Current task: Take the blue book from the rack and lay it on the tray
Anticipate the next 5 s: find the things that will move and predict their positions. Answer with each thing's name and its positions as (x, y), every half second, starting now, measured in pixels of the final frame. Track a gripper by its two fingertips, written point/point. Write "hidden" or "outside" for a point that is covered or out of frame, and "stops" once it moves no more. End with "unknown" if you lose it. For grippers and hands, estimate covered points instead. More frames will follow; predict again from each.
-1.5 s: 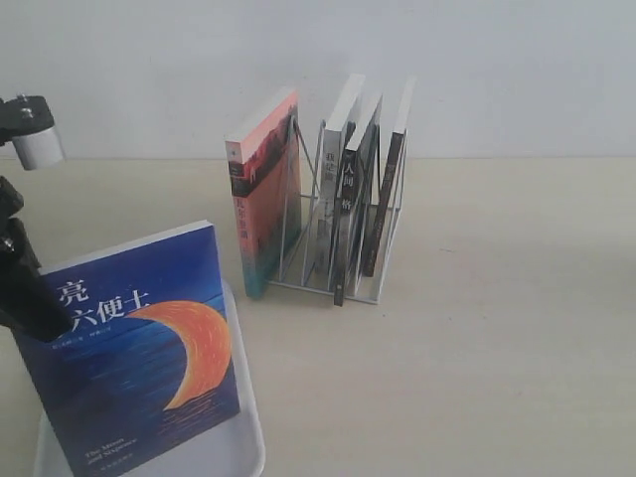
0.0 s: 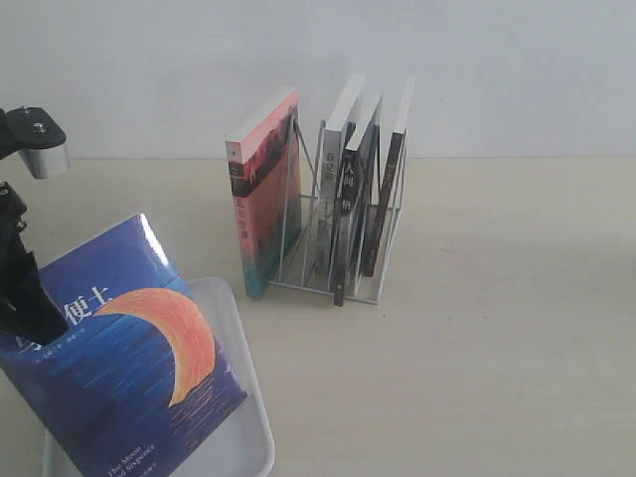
blue book with orange crescent: (119, 356) (123, 371) (126, 381) stops
black robot gripper: (62, 333)/(46, 336) (94, 262)/(44, 280) outside outside outside outside outside outside outside outside outside

